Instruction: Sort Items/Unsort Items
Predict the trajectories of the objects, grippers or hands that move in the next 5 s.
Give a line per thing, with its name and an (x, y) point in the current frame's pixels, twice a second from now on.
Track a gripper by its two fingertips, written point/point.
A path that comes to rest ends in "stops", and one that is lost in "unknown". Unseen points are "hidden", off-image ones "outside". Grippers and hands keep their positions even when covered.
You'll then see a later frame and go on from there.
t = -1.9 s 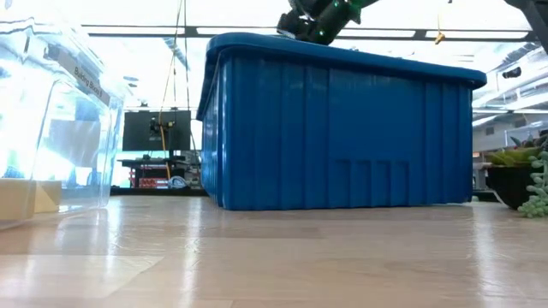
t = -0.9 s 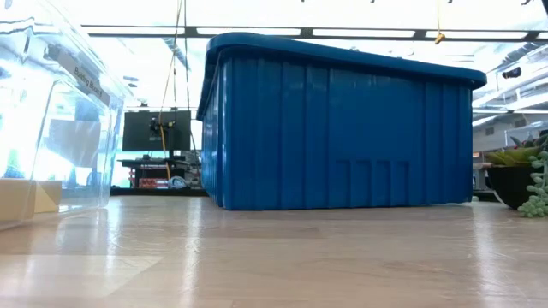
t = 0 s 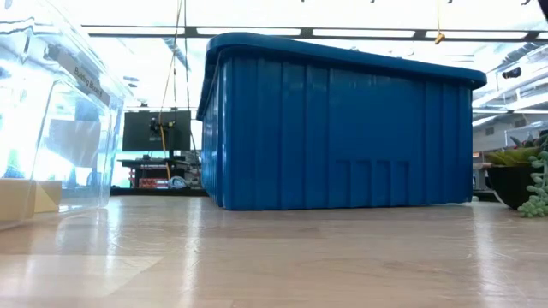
right gripper: outside (107, 0)/(120, 0) outside (239, 19)/(247, 24) outside outside outside outside outside outside outside

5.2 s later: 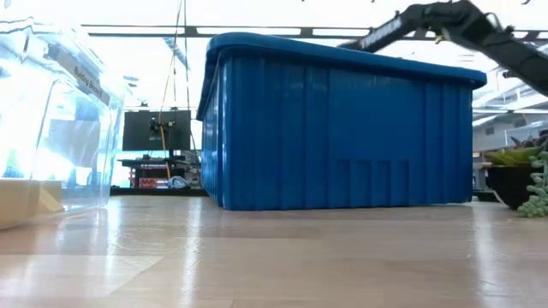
yellow building block: hidden hidden (203, 0) hidden (70, 165) (74, 193) stops
right gripper: outside (250, 79)/(259, 82) (200, 0)/(205, 3) outside (98, 3)/(104, 11) outside (293, 77)/(312, 80) outside outside outside outside

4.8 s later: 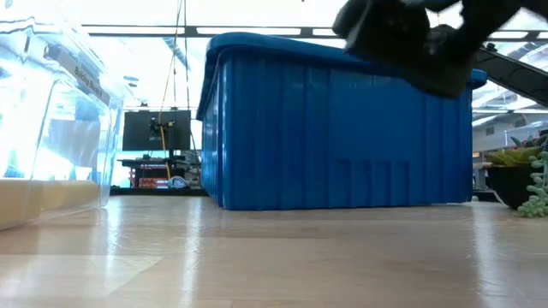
yellow building block: hidden hidden hidden hidden hidden (229, 24) hidden (86, 15) (77, 85) (67, 155) (62, 197)
right gripper: outside outside outside outside outside (224, 25)/(233, 28) outside (90, 0)/(104, 0) outside outside outside

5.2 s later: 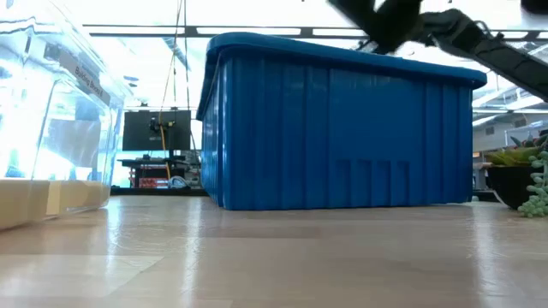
yellow building block: hidden hidden hidden hidden hidden hidden hidden hidden (90, 42) (68, 196) (68, 196)
right gripper: outside outside outside outside (231, 70)/(240, 74) outside outside outside (99, 1)/(106, 15) outside (248, 38)/(264, 43)

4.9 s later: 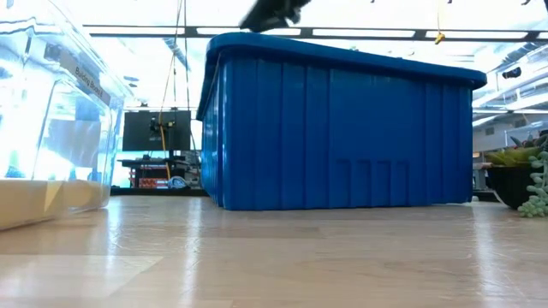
right gripper: (239, 27)/(255, 33) (283, 81)/(300, 85) (296, 86)/(313, 89) (338, 35)/(344, 49) (339, 63)/(351, 70) (309, 72)/(323, 80) (304, 97)/(319, 101) outside outside outside outside
left gripper: outside outside outside outside outside (232, 40)/(248, 33) (249, 86)/(266, 79) (254, 86)/(264, 82) (255, 86)/(262, 83) (254, 86)/(261, 83) (245, 80)/(256, 77)

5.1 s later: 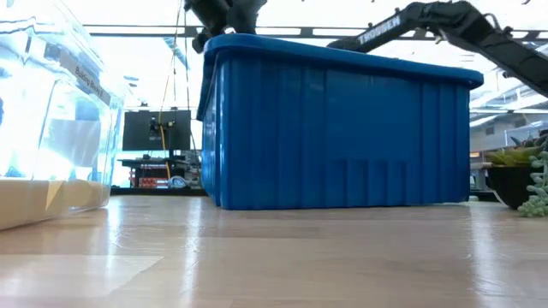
yellow building block: hidden hidden hidden hidden hidden hidden hidden (176, 38) (58, 162) (31, 181) (27, 175)
right gripper: outside outside outside outside outside outside (247, 77)/(255, 81) (190, 18)/(197, 26) (113, 11)/(123, 19) outside outside

